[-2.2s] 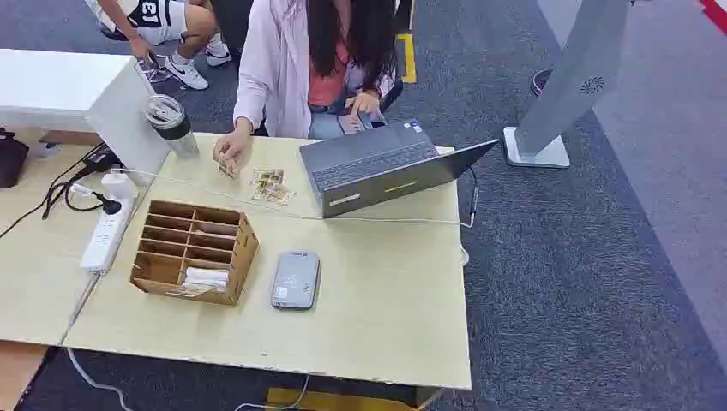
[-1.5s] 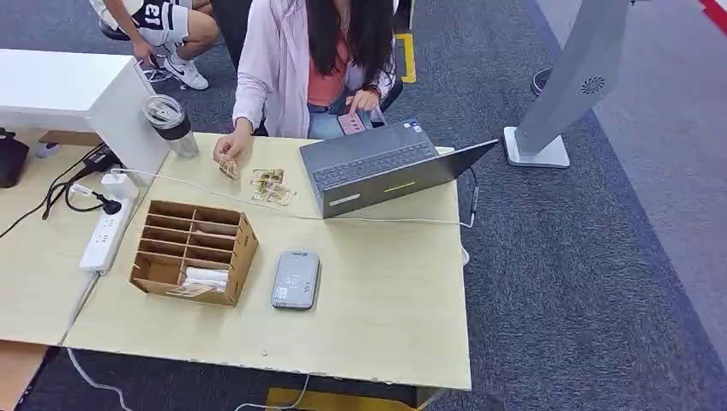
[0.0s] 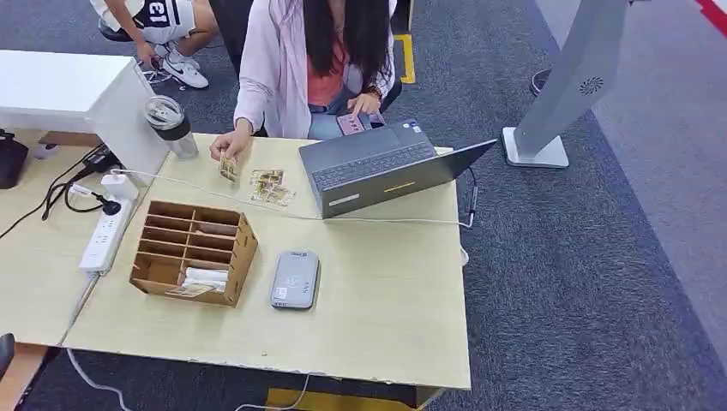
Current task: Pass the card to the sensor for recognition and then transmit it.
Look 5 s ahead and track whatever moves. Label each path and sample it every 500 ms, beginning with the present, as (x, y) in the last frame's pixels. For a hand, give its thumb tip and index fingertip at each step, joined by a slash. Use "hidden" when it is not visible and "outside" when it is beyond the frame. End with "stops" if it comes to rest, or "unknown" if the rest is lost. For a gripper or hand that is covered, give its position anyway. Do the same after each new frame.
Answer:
yellow printed card: (228, 168) (196, 143) (164, 127) (140, 141) (115, 156) (125, 145) (129, 139) (158, 152) (224, 184) (273, 217) (277, 235)
gray robot hand: outside outside outside outside (128, 158)/(99, 79) (129, 147)/(117, 110) (130, 142)/(129, 130) (161, 156)/(161, 144) (226, 188)/(227, 177) (274, 221)/(276, 210) (278, 238)/(279, 228)
human hand on the left: (226, 157)/(217, 159) (194, 132)/(185, 135) (165, 115)/(157, 117) (150, 128)/(138, 123) (134, 141)/(120, 128) (145, 141)/(136, 135) (189, 144)/(184, 146) (238, 154)/(233, 160) (227, 162)/(221, 167) stops
human hand on the right: (348, 104)/(353, 116) (348, 104)/(354, 116) (349, 104)/(354, 117) (349, 105)/(354, 118) (349, 106)/(353, 118) (349, 103)/(355, 115) (349, 103)/(354, 115) (347, 105)/(351, 118) (354, 82)/(359, 92) (373, 23)/(377, 28) outside

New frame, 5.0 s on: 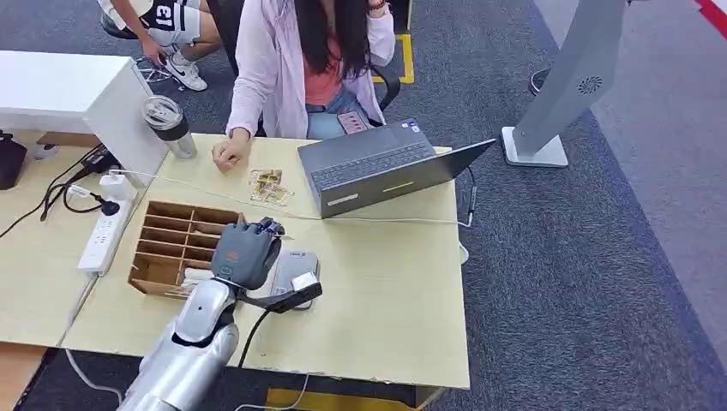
yellow printed card: (277, 235) (288, 257) (294, 270) (266, 238) (216, 179) (193, 152) (210, 151) (243, 174) (245, 179) stops
gray robot hand: (278, 238)/(279, 228) (289, 262)/(290, 250) (295, 276)/(296, 263) (266, 243)/(266, 230) (214, 184)/(213, 169) (191, 161)/(190, 142) (181, 158)/(173, 111) (202, 209)/(180, 143) (215, 281)/(191, 220) (205, 321)/(185, 259) (187, 331)/(172, 266)
human hand on the left: (224, 161)/(218, 166) (231, 158)/(225, 162) (236, 157)/(228, 161) (235, 157)/(227, 162) (222, 152)/(218, 158) (193, 139)/(197, 150) (203, 144)/(203, 154) (234, 158)/(217, 165) (228, 183)/(207, 197) (225, 201)/(203, 219) (227, 202)/(204, 221)
human hand on the right: outside outside (363, 65)/(369, 59) (372, 108)/(377, 116) stops

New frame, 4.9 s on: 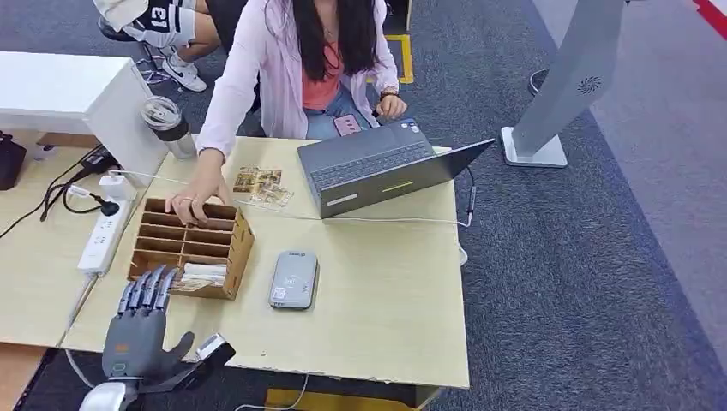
yellow printed card: (186, 285) (186, 285) (186, 285) (186, 285) (187, 284) (190, 280) (193, 276) (186, 251) (167, 194) (144, 140) (132, 124)
gray robot hand: (190, 334)/(175, 269) (178, 319)/(158, 255) (182, 301)/(164, 239) (186, 294)/(169, 233) (190, 294)/(175, 235) (187, 286)/(177, 246) (184, 279)/(179, 257) (174, 252)/(172, 240) (153, 196)/(151, 182) (128, 141)/(124, 127) (117, 126)/(113, 112)
human hand on the left: (227, 202)/(204, 221) (227, 203)/(203, 219) (227, 203)/(204, 220) (227, 202)/(204, 220) (227, 202)/(204, 220) (227, 202)/(204, 220) (227, 202)/(204, 220) (214, 187)/(194, 210) (180, 148)/(172, 183) (154, 129)/(144, 157) (147, 121)/(137, 144)
human hand on the right: (378, 108)/(384, 115) (369, 108)/(375, 116) (351, 104)/(354, 118) (352, 107)/(356, 124) (352, 107)/(357, 124) (352, 107)/(356, 125) (352, 107)/(355, 126) (352, 106)/(355, 124) (353, 103)/(355, 118) stops

